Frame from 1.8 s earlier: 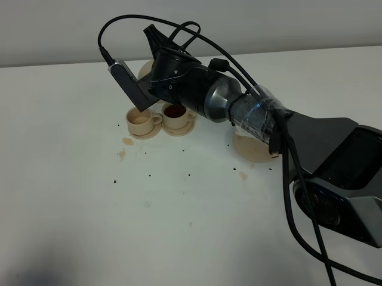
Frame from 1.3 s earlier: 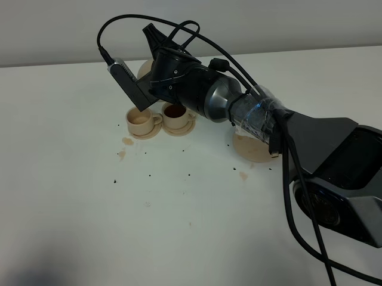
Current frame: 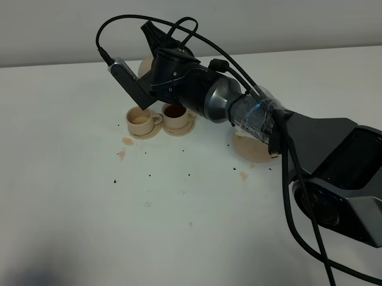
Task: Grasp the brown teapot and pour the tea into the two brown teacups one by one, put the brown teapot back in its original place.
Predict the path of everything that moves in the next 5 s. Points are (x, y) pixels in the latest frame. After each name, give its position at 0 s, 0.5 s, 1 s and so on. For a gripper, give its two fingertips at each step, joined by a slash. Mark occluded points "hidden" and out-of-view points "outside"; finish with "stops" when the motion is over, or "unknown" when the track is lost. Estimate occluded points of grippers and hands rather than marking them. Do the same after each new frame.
black robot gripper: (171, 69)/(178, 66) (171, 69)/(178, 66) (170, 68)/(177, 66) (168, 67)/(175, 65) (166, 67)/(174, 64) (166, 66)/(173, 64) (166, 65)/(173, 63) (167, 63)/(174, 60) (165, 61)/(172, 58) stops

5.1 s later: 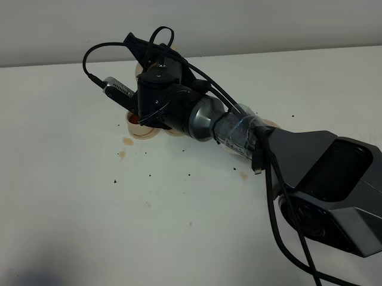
brown teapot: (159, 75) (159, 75) (162, 81) (164, 86) (173, 69) (199, 37) (233, 70) (249, 98) (253, 121) (255, 129) (256, 132)
black robot gripper: (165, 58)/(172, 56) (165, 59)/(173, 56) (168, 71)/(175, 69) (171, 85)/(179, 83) (183, 79)/(191, 76) (213, 52)/(220, 49) (247, 88)/(254, 85) (262, 117)/(270, 114) (266, 142)/(274, 139) (268, 150)/(276, 147) (270, 154)/(280, 149)

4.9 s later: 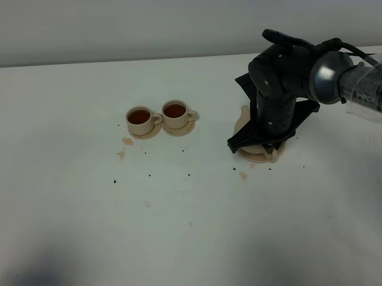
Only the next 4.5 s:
black robot gripper: (269, 153)/(276, 150) (272, 156)/(292, 146) (276, 159)/(309, 142) outside outside outside outside outside outside outside

